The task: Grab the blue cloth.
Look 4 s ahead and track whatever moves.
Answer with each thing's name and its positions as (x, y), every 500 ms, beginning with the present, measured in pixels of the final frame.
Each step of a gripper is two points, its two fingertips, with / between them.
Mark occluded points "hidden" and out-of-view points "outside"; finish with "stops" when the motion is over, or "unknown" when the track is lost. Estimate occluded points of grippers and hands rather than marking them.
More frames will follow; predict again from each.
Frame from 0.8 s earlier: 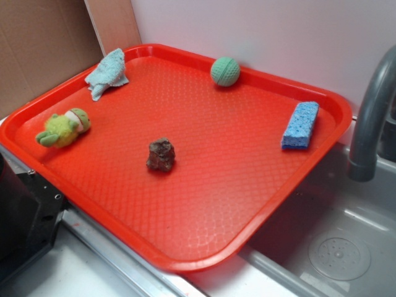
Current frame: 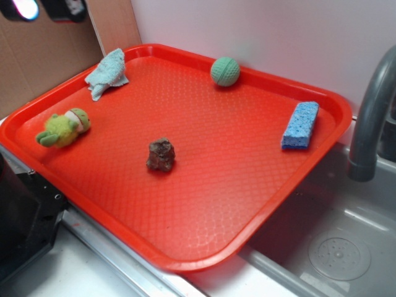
light blue cloth: (108, 73) (108, 73) (108, 73) (108, 73) (110, 73) (108, 70) (98, 53) (95, 47) (104, 34)
robot's right gripper: (35, 19)/(75, 19) (43, 43)/(83, 36) (61, 55)/(104, 49) (87, 73)/(126, 65) (100, 80)/(136, 75) (103, 79)/(124, 76) (94, 63)/(105, 61) (86, 57)/(97, 57) (101, 60)/(111, 62)

